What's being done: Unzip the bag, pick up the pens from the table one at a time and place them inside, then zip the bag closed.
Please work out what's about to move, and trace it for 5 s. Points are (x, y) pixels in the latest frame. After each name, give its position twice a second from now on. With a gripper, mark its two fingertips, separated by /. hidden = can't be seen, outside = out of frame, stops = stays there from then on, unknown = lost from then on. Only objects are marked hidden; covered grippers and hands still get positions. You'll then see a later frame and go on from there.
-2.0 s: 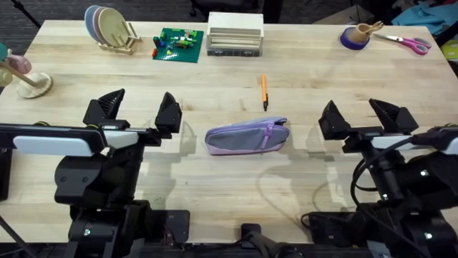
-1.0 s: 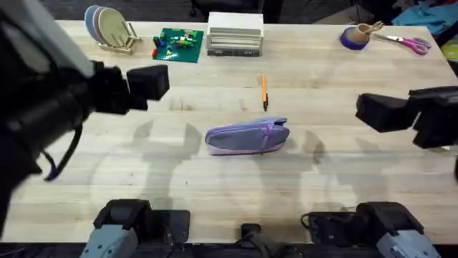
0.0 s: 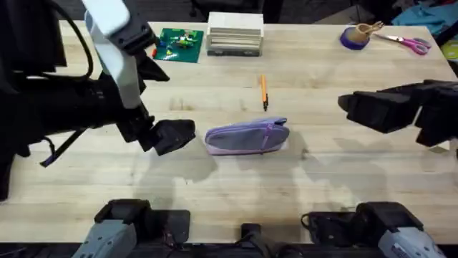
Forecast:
robot's left gripper: (170, 78)/(195, 117) (174, 81)/(196, 121) (207, 99)/(212, 133) (220, 112)/(221, 141) (223, 118)/(222, 147) (222, 131)/(222, 131) stops
robot's right gripper: (343, 93)/(380, 87) (343, 89)/(377, 92) (341, 89)/(375, 92) (342, 87)/(374, 93) (342, 87)/(374, 93) (344, 83)/(370, 103) (333, 110)/(356, 133) (309, 127)/(336, 138) (276, 129)/(303, 139) (252, 122)/(279, 131) (256, 125)/(274, 130)

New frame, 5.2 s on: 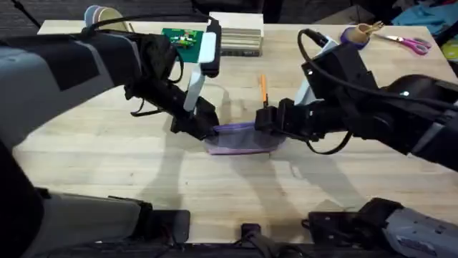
robot's left gripper: (222, 131)/(222, 131) (222, 131)/(222, 131) (222, 131)/(222, 131) (221, 132)/(221, 132) (219, 131)/(219, 131) (216, 131)/(216, 131) (218, 131)/(218, 131) (220, 118)/(219, 144) (220, 115)/(219, 145) (206, 96)/(208, 130) (186, 88)/(193, 129)
robot's right gripper: (259, 125)/(271, 129) (264, 126)/(267, 127) (263, 128)/(263, 128) (236, 125)/(236, 125) (211, 125)/(211, 125) (203, 122)/(203, 122) (189, 142)/(217, 124) (229, 137)/(257, 111) (256, 134)/(283, 104) (270, 122)/(288, 77) (279, 101)/(281, 92)

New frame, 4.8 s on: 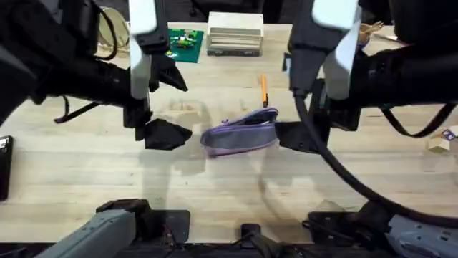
robot's left gripper: (189, 89)/(195, 128) (186, 88)/(192, 129) (186, 88)/(192, 129) (186, 88)/(192, 129) (186, 88)/(192, 129) (186, 88)/(192, 129) (186, 90)/(193, 130) (180, 92)/(186, 128) (183, 94)/(187, 128) stops
robot's right gripper: (274, 122)/(286, 72) (271, 103)/(271, 103) (258, 115)/(258, 115) (245, 119)/(245, 119) (240, 126)/(240, 126) (241, 141)/(238, 118) (242, 145)/(238, 114) (242, 102)/(258, 75) (260, 71)/(285, 59) (259, 59)/(291, 56) (262, 62)/(295, 64)

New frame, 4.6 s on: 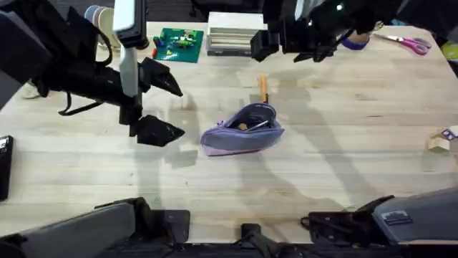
orange pen with black tip: (264, 92) (264, 92) (264, 92) (264, 92) (263, 91) (275, 81) (296, 67) (304, 72) (278, 99) (266, 114) (260, 121)
robot's right gripper: (261, 55)/(295, 56) (262, 64)/(294, 67) (254, 73)/(284, 75) (252, 82)/(279, 83) (264, 83)/(264, 83) (272, 75)/(272, 75) (293, 47)/(293, 47) (298, 66)/(298, 66) (265, 99)/(264, 99) (256, 114)/(256, 114) (252, 126)/(252, 126)

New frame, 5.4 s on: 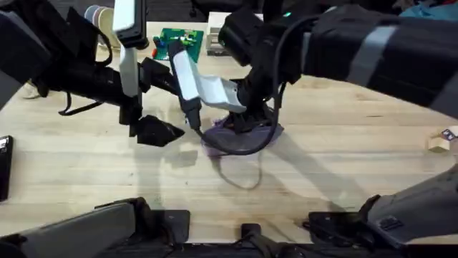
robot's left gripper: (183, 94)/(187, 128) (183, 94)/(187, 128) (182, 94)/(186, 128) (162, 90)/(168, 125) (171, 104)/(172, 137) stops
robot's right gripper: (232, 125)/(232, 125) (238, 146)/(227, 114) (240, 144)/(237, 108) (203, 129)/(221, 100) (188, 118)/(219, 105) (197, 123)/(226, 111) (206, 132)/(223, 124) (206, 128)/(218, 122) (204, 126)/(220, 119) (197, 128)/(222, 115) (193, 133)/(218, 119)

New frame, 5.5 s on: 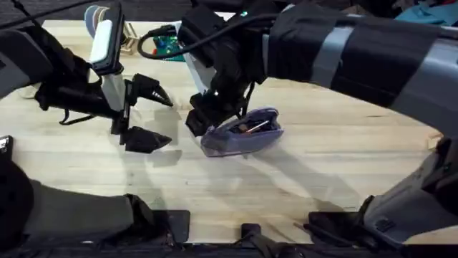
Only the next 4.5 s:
robot's left gripper: (173, 104)/(174, 136) (173, 104)/(174, 136) (173, 104)/(174, 136) (176, 102)/(178, 134) (201, 113)/(199, 141) (213, 125)/(213, 126) stops
robot's right gripper: (202, 130)/(211, 125) (212, 129)/(215, 127) (213, 127)/(213, 127) (211, 113)/(211, 113) (210, 111)/(210, 111) (214, 109)/(215, 109) (281, 84)/(281, 84) (282, 83)/(282, 83) (243, 85)/(281, 80) (230, 85)/(274, 93)

